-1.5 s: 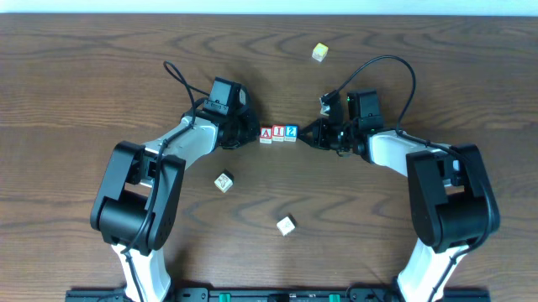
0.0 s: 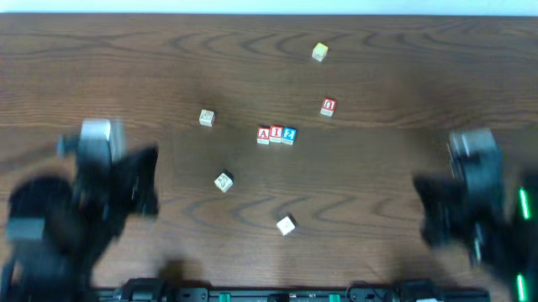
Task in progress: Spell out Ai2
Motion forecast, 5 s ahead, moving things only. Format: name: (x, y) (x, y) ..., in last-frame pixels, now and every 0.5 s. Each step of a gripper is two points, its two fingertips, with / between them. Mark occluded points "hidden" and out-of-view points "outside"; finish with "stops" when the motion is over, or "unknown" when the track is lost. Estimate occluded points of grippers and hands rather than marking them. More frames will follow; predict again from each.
robot's left gripper: (161, 137)/(162, 137) (118, 187)/(175, 202) (126, 210)/(179, 219) (112, 180)/(163, 179) (128, 192)/(172, 190) (135, 195)/(178, 195) stops
robot's right gripper: (414, 177)/(414, 177) (410, 272)/(463, 260) (404, 290)/(455, 282) (404, 290)/(455, 282) (404, 290)/(455, 282) (404, 290)/(455, 282) (404, 290)/(455, 282) (415, 269)/(471, 261) (389, 204)/(440, 197) (367, 211)/(409, 206) (364, 214)/(405, 209)

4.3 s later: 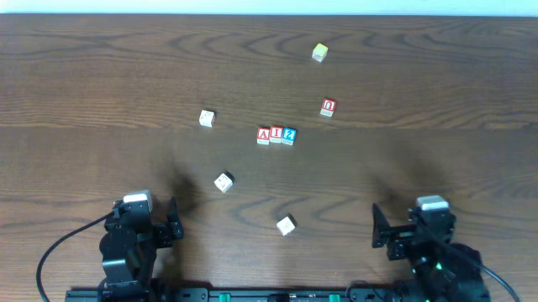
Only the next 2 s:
robot's right gripper: (374, 206)/(420, 200) (364, 214)/(405, 209) stops

